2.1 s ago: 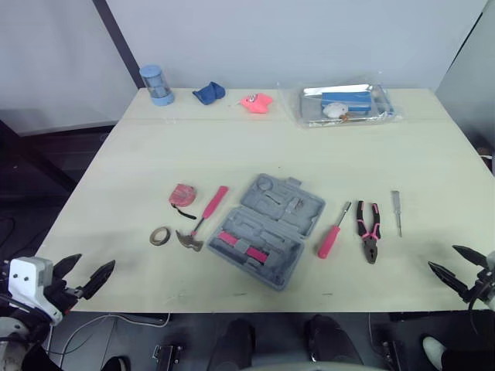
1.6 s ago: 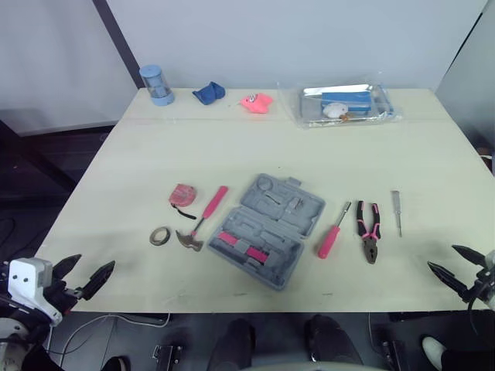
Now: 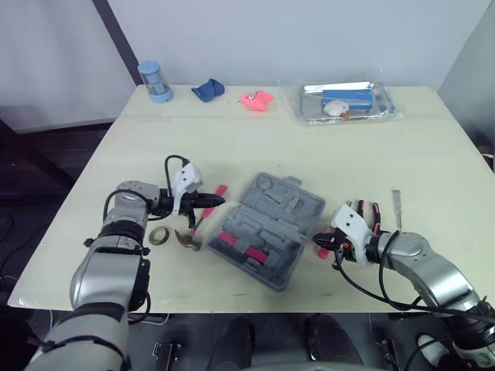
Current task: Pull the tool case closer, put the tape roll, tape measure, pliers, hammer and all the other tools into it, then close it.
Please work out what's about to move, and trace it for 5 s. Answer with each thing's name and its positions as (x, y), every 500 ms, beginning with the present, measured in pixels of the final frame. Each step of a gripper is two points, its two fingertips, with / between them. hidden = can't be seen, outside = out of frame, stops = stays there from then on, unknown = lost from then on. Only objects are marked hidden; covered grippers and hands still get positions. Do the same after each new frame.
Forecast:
grey tool case: (267, 231) (266, 231) (265, 231) (265, 231) (265, 233) (268, 238) (273, 244) (281, 255) (286, 263) (290, 268) (295, 273)
left gripper: (225, 199)/(225, 202) (230, 200)/(230, 202) (235, 201)/(235, 203) (238, 205)/(238, 207) (237, 209)/(237, 211) (237, 218)/(237, 221) (240, 230)/(240, 232) (243, 245)/(243, 247) (248, 255)/(248, 257) (250, 260)/(250, 263) (254, 266)/(254, 268)
right gripper: (312, 237)/(312, 240) (308, 238)/(308, 241) (303, 240)/(303, 242) (300, 238)/(300, 240) (299, 237)/(299, 240) (304, 240)/(304, 242) (310, 244)/(310, 246) (318, 250)/(318, 252) (324, 258)/(324, 260) (327, 261)/(327, 263) (332, 265)/(332, 267)

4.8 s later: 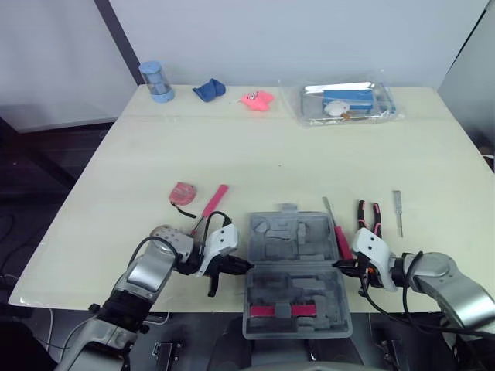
left gripper: (254, 265)/(254, 267) (252, 267)/(252, 269) (254, 268)/(254, 271) (255, 265)/(255, 267) (252, 266)/(252, 268) (241, 261)/(241, 264) (196, 242)/(197, 247) (172, 242)/(179, 256) (148, 241)/(160, 266) (137, 237)/(148, 269) (148, 229)/(150, 264)
right gripper: (332, 264)/(332, 266) (331, 268)/(331, 271) (333, 270)/(333, 272) (334, 270)/(334, 272) (341, 269)/(341, 271) (360, 260)/(360, 263) (400, 246)/(399, 251) (399, 234)/(393, 248) (398, 222)/(387, 245) (377, 217)/(370, 253) (348, 222)/(350, 266)

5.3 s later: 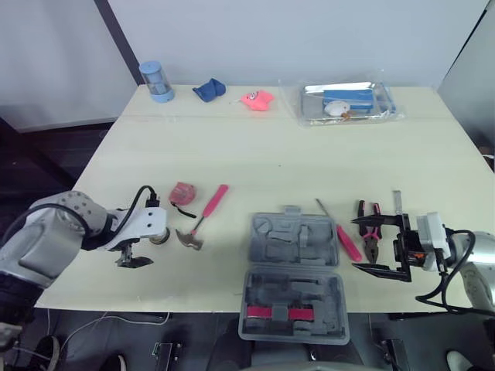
black tape roll: (160, 236) (160, 236) (160, 236) hidden hidden hidden hidden hidden (262, 221) stops
left gripper: (157, 228)/(154, 262) (159, 229)/(153, 262) (160, 230)/(153, 263) (160, 231)/(154, 257) (157, 228)/(152, 245) (168, 222)/(164, 238) (205, 220)/(201, 236) (243, 217)/(239, 233) (266, 216)/(263, 232) stops
right gripper: (350, 221)/(351, 264) (349, 220)/(351, 264) (348, 217)/(349, 262) (347, 214)/(347, 260) (345, 217)/(347, 263) (350, 220)/(353, 266) (364, 219)/(364, 263) (377, 218)/(375, 259) (385, 219)/(383, 258) stops

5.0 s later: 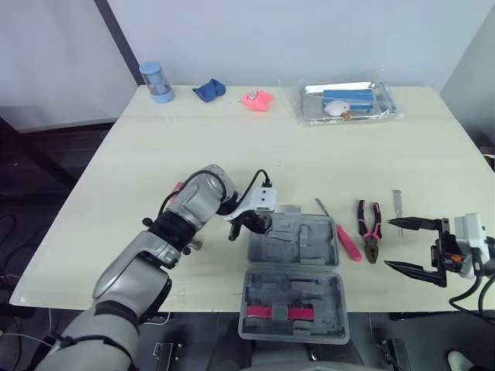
left gripper: (267, 217)/(265, 233) (267, 217)/(265, 232) (269, 215)/(266, 233) (271, 213)/(268, 234) (273, 212)/(272, 229) (272, 212)/(272, 223) (271, 215)/(270, 223) (269, 221)/(268, 228) (254, 213)/(254, 220) (193, 216)/(199, 222) (130, 246)/(147, 254)
right gripper: (386, 222)/(384, 261) (387, 221)/(384, 261) (387, 222)/(384, 262) (387, 223)/(384, 263) (387, 224)/(382, 263) (385, 225)/(378, 264) (383, 225)/(374, 263) (383, 222)/(374, 260) (391, 219)/(379, 254) (425, 228)/(404, 253) (469, 248)/(441, 266)

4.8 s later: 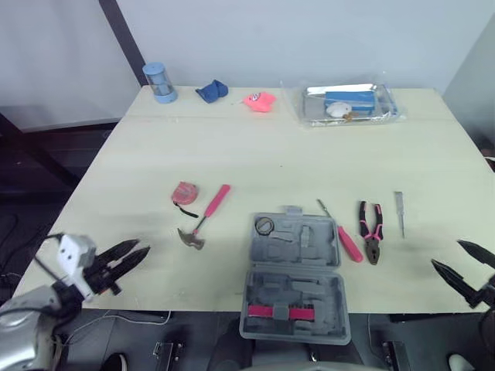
pink tape measure: (183, 196) (183, 196) (183, 196) (184, 195) (185, 193) (184, 195) (173, 211) (160, 236) (162, 250) (164, 263) (165, 271)
left gripper: (140, 240)/(150, 247) (115, 254)/(142, 265) (142, 213)/(169, 220) (162, 208)/(188, 207) (172, 208)/(188, 206) (174, 210)/(179, 211) (162, 232)/(167, 233) (151, 259)/(158, 262) (154, 268)/(168, 276) (158, 277)/(178, 289) (159, 279)/(184, 293)
right gripper: (457, 240)/(431, 260) (486, 260)/(456, 274) (418, 216)/(398, 247) (386, 200)/(372, 239) (376, 198)/(363, 238) (375, 198)/(362, 239) (371, 202)/(360, 244) (365, 210)/(358, 255) (361, 217)/(358, 263) (358, 223)/(358, 271) (356, 226)/(358, 274)

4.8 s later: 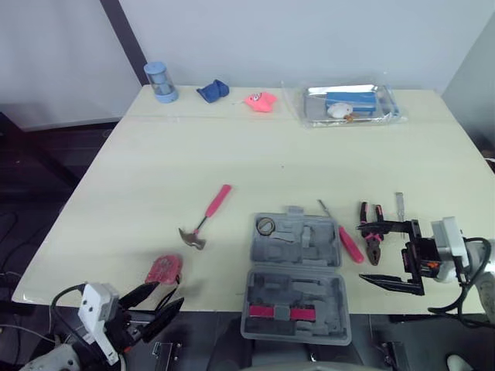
pink tape measure: (165, 271) (165, 271) (165, 271) (166, 271) (162, 260) (224, 221) (273, 221) (316, 224) (335, 245) (353, 266) (368, 282)
left gripper: (160, 282)/(184, 298) (156, 275)/(184, 286) (152, 269)/(185, 274) (152, 267)/(184, 269) (149, 252)/(179, 264) (222, 204)/(230, 237) (274, 204)/(276, 237) (313, 205)/(308, 241) (297, 217)/(288, 257) (280, 228)/(267, 274) (267, 237)/(251, 288)
right gripper: (356, 227)/(358, 275) (355, 224)/(357, 272) (355, 222)/(357, 269) (355, 221)/(357, 268) (356, 220)/(357, 268) (351, 211)/(350, 252) (329, 221)/(327, 241) (315, 233)/(313, 236) (335, 251)/(333, 254) (355, 270)/(353, 273) (370, 284)/(369, 288)

